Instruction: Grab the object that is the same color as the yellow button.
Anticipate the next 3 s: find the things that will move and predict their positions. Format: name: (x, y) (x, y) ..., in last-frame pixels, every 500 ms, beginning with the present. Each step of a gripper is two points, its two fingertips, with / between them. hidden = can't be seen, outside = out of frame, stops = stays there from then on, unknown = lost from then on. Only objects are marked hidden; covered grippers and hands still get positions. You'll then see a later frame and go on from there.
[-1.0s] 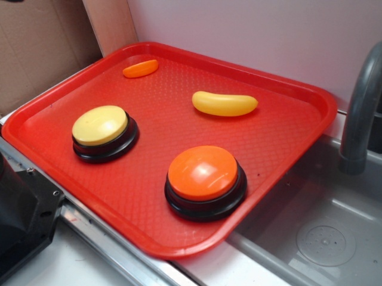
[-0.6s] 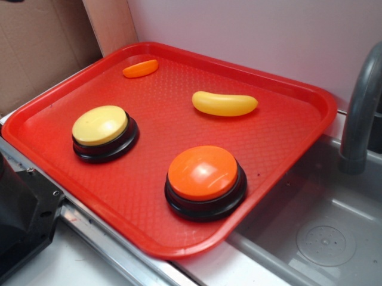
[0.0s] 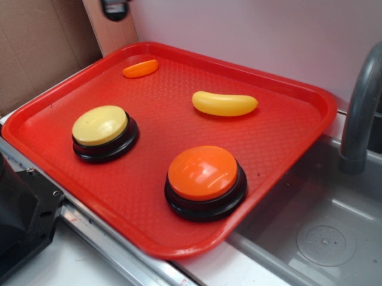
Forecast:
yellow toy banana: (224, 104) (224, 104) (224, 104) (224, 104) (224, 104) (182, 52) (160, 14)
robot's right gripper: outside/(130, 17) (231, 34)/(210, 64) (233, 77)/(209, 105) (229, 100)/(213, 127) (221, 108)/(210, 124) (177, 58)/(179, 76) (154, 22)/(168, 41)

